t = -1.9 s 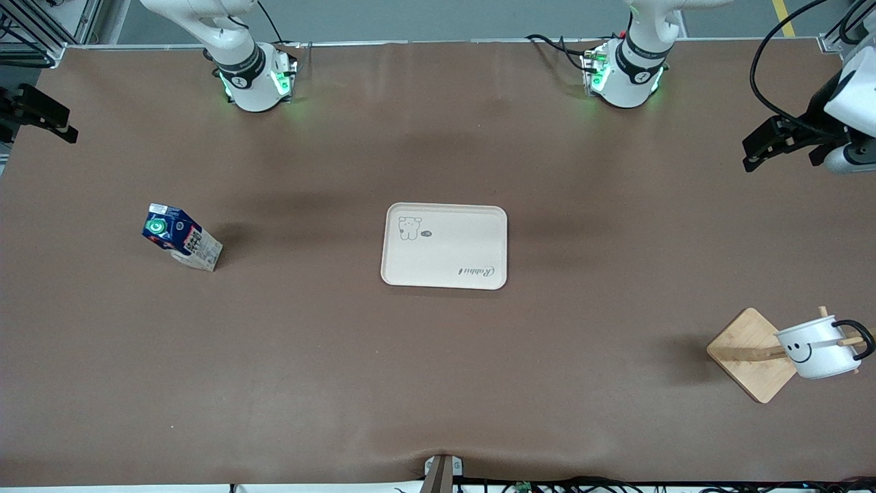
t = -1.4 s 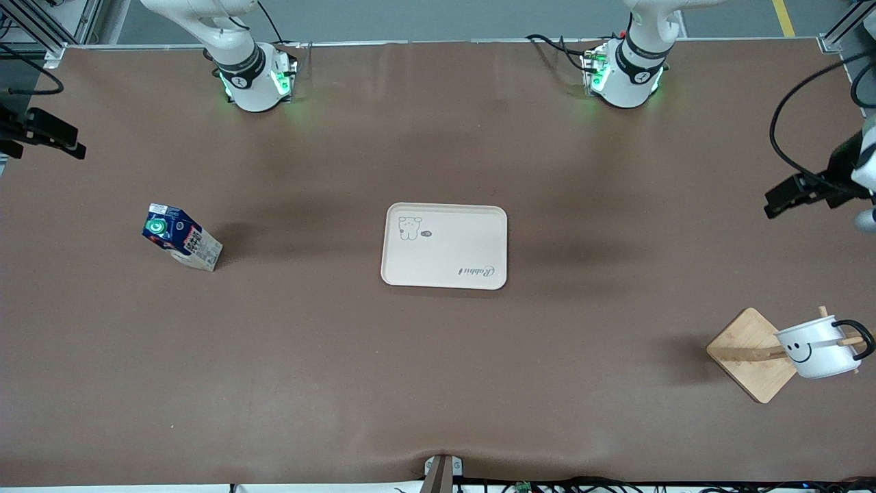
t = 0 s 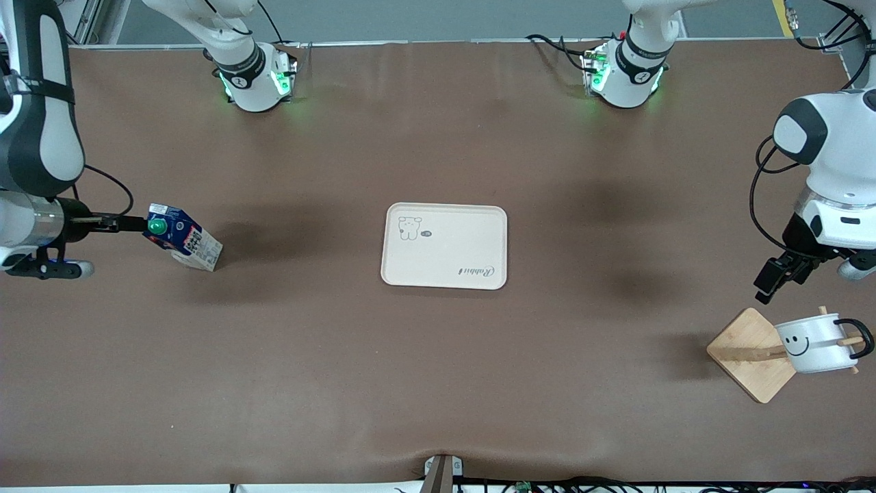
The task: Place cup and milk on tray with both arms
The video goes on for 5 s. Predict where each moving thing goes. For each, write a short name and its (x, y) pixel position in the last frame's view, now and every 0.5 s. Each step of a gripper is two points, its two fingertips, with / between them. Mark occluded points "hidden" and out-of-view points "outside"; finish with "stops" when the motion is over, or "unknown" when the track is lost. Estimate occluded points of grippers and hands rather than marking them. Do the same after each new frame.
blue and white milk carton: (182, 237) (182, 237) (182, 237) (182, 237) (182, 237) (182, 237) (182, 237) (180, 237) (170, 238) (142, 238) (166, 234)
white smiley cup with black handle: (819, 344) (819, 344) (820, 345) (820, 345) (820, 345) (820, 347) (820, 351) (808, 347) (784, 320) (690, 281) (589, 255)
robot's left gripper: (763, 302)/(795, 284) (768, 319)/(794, 305) (767, 330)/(792, 317) (766, 337)/(791, 326) (774, 343)/(797, 333) (780, 343)/(793, 338) (783, 345)/(787, 344) (769, 343)/(772, 342) (747, 309)/(751, 307) (658, 271)/(662, 269) (552, 245)/(555, 243)
robot's right gripper: (102, 223)/(145, 225) (119, 224)/(160, 226) (133, 222)/(172, 223) (141, 217)/(179, 222) (152, 219)/(189, 225) (156, 223)/(192, 229) (160, 225)/(189, 230) (160, 225)/(187, 229) (145, 226)/(172, 230) (114, 227)/(145, 228) (121, 232)/(154, 230)

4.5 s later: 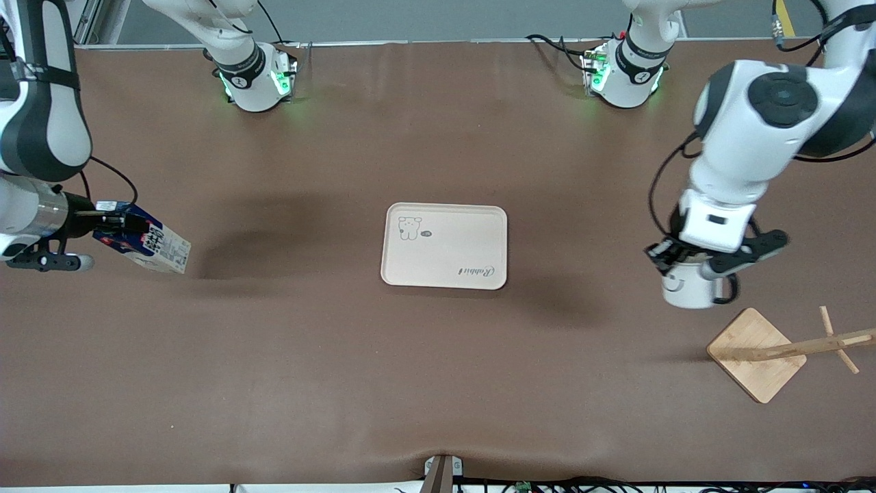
blue and white milk carton: (142, 238) (164, 234) (196, 229) (234, 224) (259, 219) (274, 217) (318, 216) (357, 218) hidden hidden hidden
white smiley cup with black handle: (694, 282) (593, 256) (509, 234) (479, 225) (480, 224) (486, 226) stops
robot's left gripper: (663, 272)/(667, 270) (556, 246)/(559, 244) (474, 229)/(476, 226) (457, 233)/(458, 231) (460, 234)/(462, 231) (466, 241)/(474, 228) (490, 261)/(513, 228) (592, 279)/(627, 252) (683, 252)/(728, 236) (732, 202)/(788, 194) (736, 167)/(794, 160)
robot's right gripper: (115, 227)/(146, 228) (120, 232)/(153, 231) (172, 218)/(206, 216) (203, 212)/(238, 212) (238, 203)/(272, 206) (245, 202)/(279, 206) (289, 200)/(322, 205) (362, 204)/(394, 207) (392, 218)/(422, 219) stops

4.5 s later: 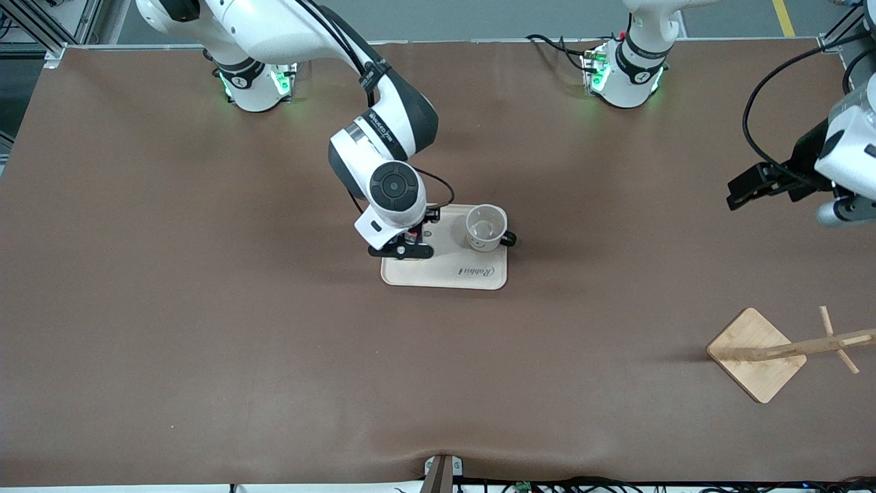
robot's left gripper: (731, 204)/(787, 196) (736, 168)/(794, 161) (728, 160)/(786, 154) (724, 159)/(782, 157) (716, 158)/(774, 157) (715, 160)/(772, 158) (716, 162)/(774, 161) (709, 161)/(767, 161) (704, 162)/(763, 162) (705, 159)/(763, 159) (711, 157)/(770, 157)
robot's right gripper: (393, 217)/(422, 218) (389, 216)/(427, 217) (388, 216)/(427, 217) (386, 218)/(425, 220) (382, 220)/(421, 222) (382, 220)/(423, 224) (376, 218)/(417, 222) (299, 237)/(344, 249) (157, 191)/(206, 211) (30, 167)/(83, 178) (23, 173)/(76, 179)

